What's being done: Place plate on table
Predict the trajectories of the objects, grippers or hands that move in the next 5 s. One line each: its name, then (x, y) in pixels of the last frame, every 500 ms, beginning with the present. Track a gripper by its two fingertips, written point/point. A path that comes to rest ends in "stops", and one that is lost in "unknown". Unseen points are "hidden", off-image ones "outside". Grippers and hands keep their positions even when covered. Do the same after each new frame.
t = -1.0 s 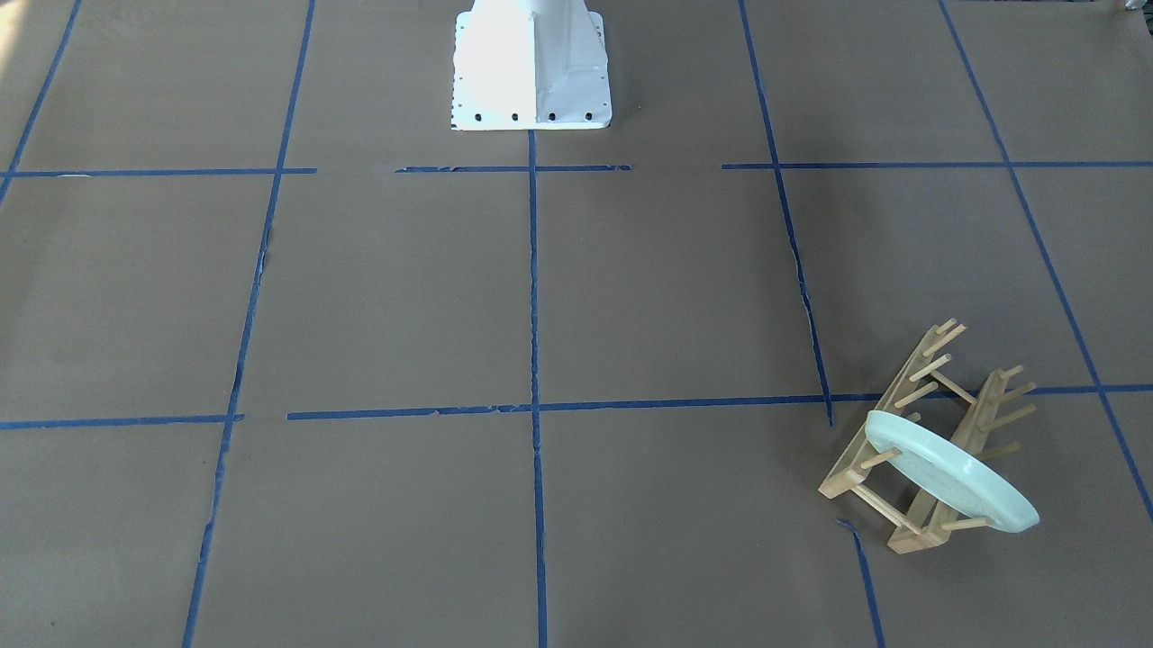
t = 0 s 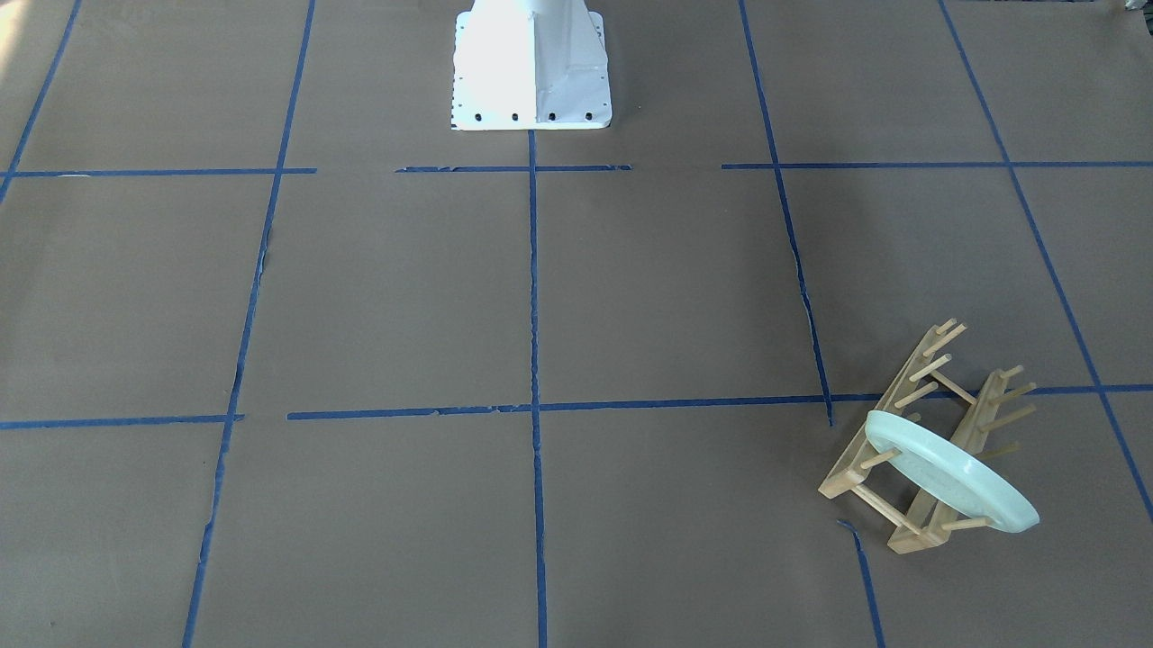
light green plate: (951, 472) (951, 472) (951, 472) (951, 472) (951, 472) (953, 469) (972, 444) (991, 418) (897, 375) (792, 330) (705, 292)
robot's left gripper: outside outside outside (1105, 422)/(1111, 452) (1004, 460)/(1018, 504) (990, 480)/(997, 505) (1002, 489)/(1003, 491) (1063, 441)/(1067, 444) (870, 418)/(870, 422) (683, 374)/(680, 377) (662, 311)/(658, 313)

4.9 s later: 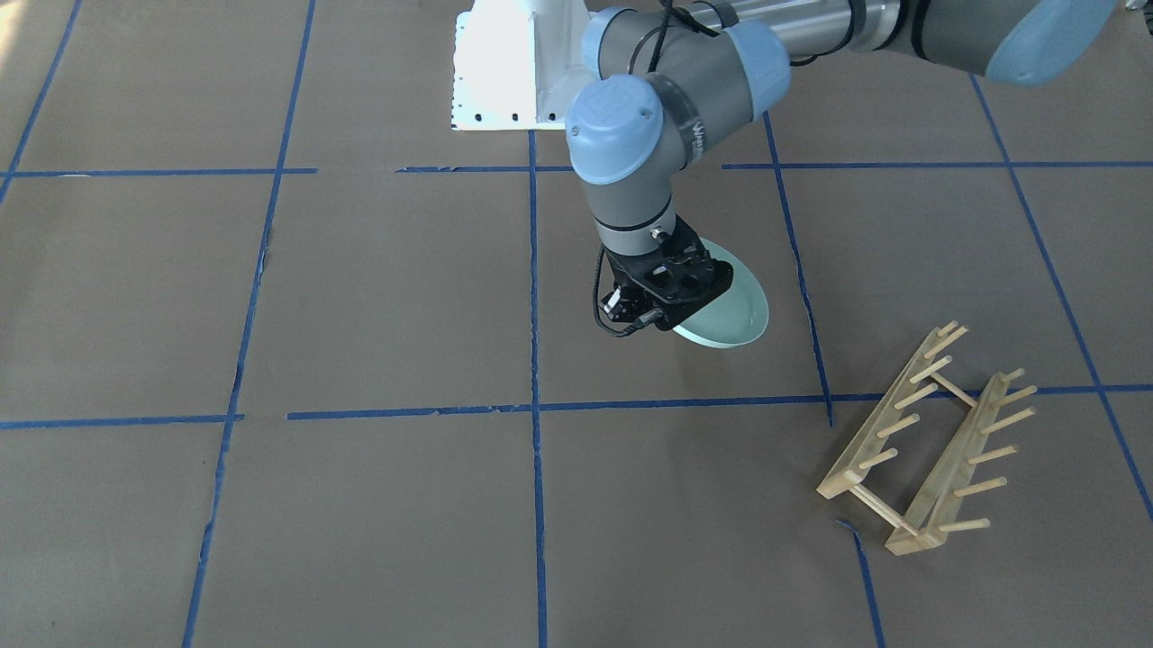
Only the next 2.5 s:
robot's left gripper: (663, 318)/(659, 321) (654, 299)/(650, 302) (678, 283)/(623, 305) (853, 314)/(770, 317) outside/(1118, 306) outside

